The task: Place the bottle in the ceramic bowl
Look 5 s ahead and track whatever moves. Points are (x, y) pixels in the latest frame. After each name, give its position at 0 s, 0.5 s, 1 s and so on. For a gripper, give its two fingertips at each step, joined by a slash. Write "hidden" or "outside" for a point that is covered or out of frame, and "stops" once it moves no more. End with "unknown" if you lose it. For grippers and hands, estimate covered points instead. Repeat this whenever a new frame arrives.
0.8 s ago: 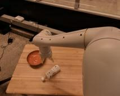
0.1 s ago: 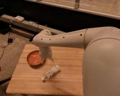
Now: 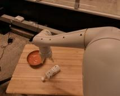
robot's right gripper: (42, 63)/(54, 62) (42, 63)/(54, 62) (42, 63)/(54, 62) (42, 63)/(54, 62) (45, 65)/(56, 66) (45, 68)/(56, 69) (44, 69)/(55, 71) (47, 70)/(57, 72) (49, 71)/(59, 74) (48, 71)/(58, 74) (47, 71)/(57, 74)

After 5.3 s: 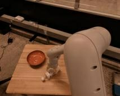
white plastic bottle: (52, 73) (52, 73) (52, 74) (49, 70) (47, 65) (44, 61) hidden hidden hidden hidden hidden
robot's right gripper: (47, 71)/(57, 74) (48, 71)/(57, 74) (50, 72)/(56, 74) (54, 71)/(54, 72) (52, 66)/(52, 66) (46, 60)/(47, 60) (41, 55)/(42, 55) (36, 53)/(41, 52) (32, 54)/(42, 50) stops

